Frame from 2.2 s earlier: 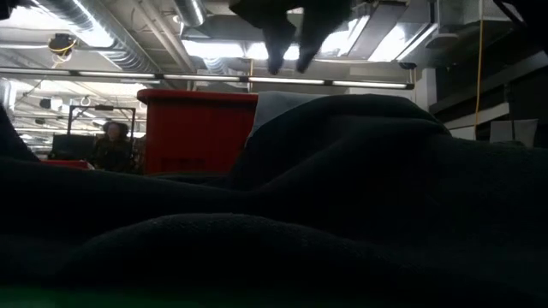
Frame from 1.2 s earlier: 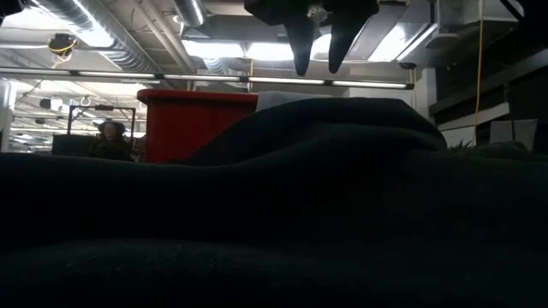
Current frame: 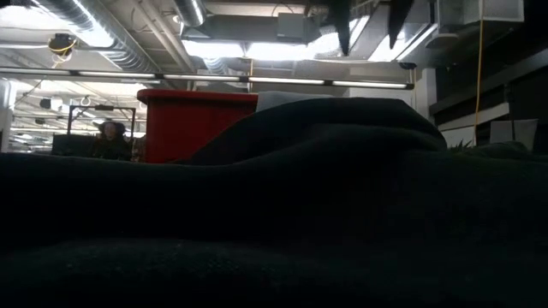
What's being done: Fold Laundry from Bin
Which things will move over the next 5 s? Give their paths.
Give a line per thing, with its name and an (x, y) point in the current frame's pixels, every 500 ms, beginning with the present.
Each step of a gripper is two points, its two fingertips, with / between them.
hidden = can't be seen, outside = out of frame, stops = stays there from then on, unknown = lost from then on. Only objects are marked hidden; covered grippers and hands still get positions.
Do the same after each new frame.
dark blue jeans: (284, 218) (284, 218) (284, 218) (284, 219) (283, 234) stops
left gripper: outside outside outside (118, 206)/(133, 204) (67, 205)/(80, 204) (65, 207)/(78, 205) (62, 187)/(73, 185) (58, 95)/(65, 94) outside outside outside
right gripper: (346, 56)/(391, 49) (401, 105)/(449, 102) (455, 154)/(507, 155) (486, 188)/(541, 192) (524, 197)/(545, 198) stops

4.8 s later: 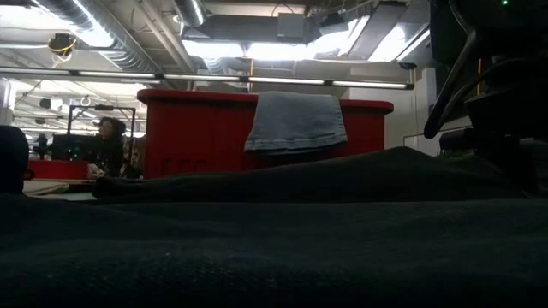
dark blue jeans: (283, 235) (283, 235) (283, 235) (283, 235) (283, 236) (282, 228) (275, 204) (268, 181) (273, 179) (281, 185) (283, 187)
left gripper: outside outside outside outside outside outside outside outside outside (351, 26)/(361, 26) (372, 24)/(383, 24)
right gripper: (527, 198)/(545, 199) (527, 198)/(545, 199) (527, 198)/(545, 199) (527, 198)/(545, 199) (527, 198)/(545, 199) (518, 188)/(539, 189) (493, 164)/(524, 163) (469, 140)/(510, 136) (453, 123)/(499, 118) (449, 118)/(494, 112) (454, 113)/(500, 108)

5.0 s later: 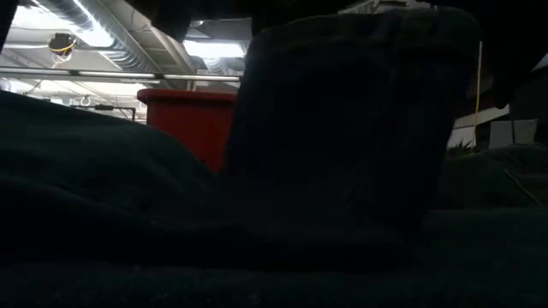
dark blue jeans: (283, 187) (277, 201) (274, 210) (273, 211) stops
left gripper: (372, 24)/(383, 24) outside outside outside outside outside outside outside outside (99, 86)/(111, 85) (108, 91)/(119, 89)
right gripper: (454, 113)/(500, 108) outside outside (522, 163)/(546, 165) (520, 187)/(543, 187) (514, 197)/(536, 197) (496, 214)/(516, 217) (497, 212)/(515, 215) (522, 202)/(535, 204) (535, 173)/(545, 174) (539, 126)/(546, 127)

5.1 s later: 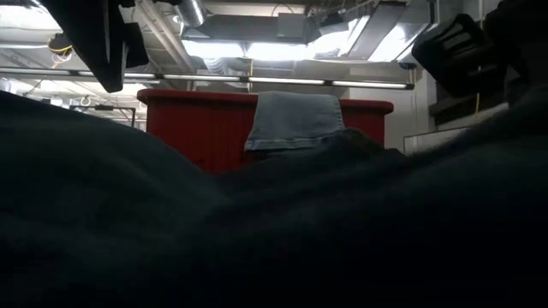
dark blue jeans: (274, 214) (274, 214) (274, 214) (274, 214) (275, 211) (273, 219) (272, 225) stops
left gripper: (110, 92)/(121, 90) (114, 92)/(124, 89) (110, 90)/(121, 88) (101, 87)/(112, 85) (87, 83)/(98, 81) (81, 82)/(93, 80) (73, 80)/(85, 77) (55, 74)/(67, 73) (55, 69)/(68, 67) (58, 67)/(71, 62) (29, 88)/(42, 84)
right gripper: (539, 115)/(546, 116) (538, 112)/(546, 113) (532, 110)/(543, 110) (517, 110)/(529, 110) (532, 82)/(541, 83) outside outside outside (451, 141)/(502, 139) (430, 150)/(471, 136) (434, 161)/(465, 155)

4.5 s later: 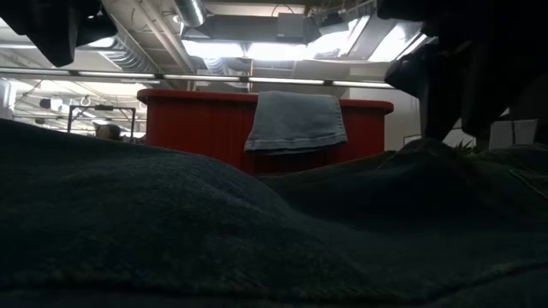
dark blue jeans: (272, 226) (272, 226) (273, 227) (274, 229) (279, 234) stops
left gripper: (58, 67)/(71, 62) (29, 88)/(42, 84) (10, 122)/(23, 119) (4, 175)/(17, 174) (7, 201)/(22, 200) (1, 194)/(20, 193) (0, 166)/(37, 168) (0, 212)/(45, 210) (0, 166)/(33, 164) (0, 119)/(22, 118) outside
right gripper: (430, 150)/(471, 136) (434, 161)/(465, 155) (429, 169)/(451, 167) (411, 169)/(423, 169) (432, 182)/(445, 182) (422, 177)/(437, 178) (379, 127)/(402, 130) (382, 205)/(428, 204) (389, 171)/(435, 177) (395, 138)/(441, 151) (412, 151)/(446, 162)

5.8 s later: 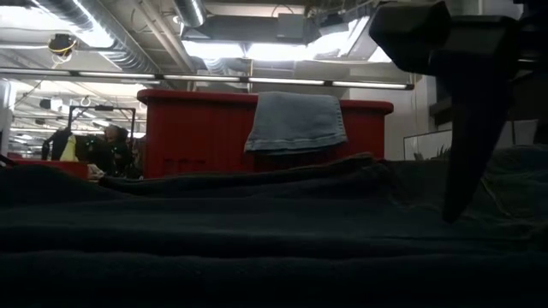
right gripper: (448, 222)/(454, 219) (458, 194)/(464, 195) (468, 165)/(473, 171) (476, 142)/(481, 151) (475, 140)/(481, 151) (474, 138)/(481, 151) (474, 137)/(481, 151) (474, 137)/(481, 151) outside outside outside

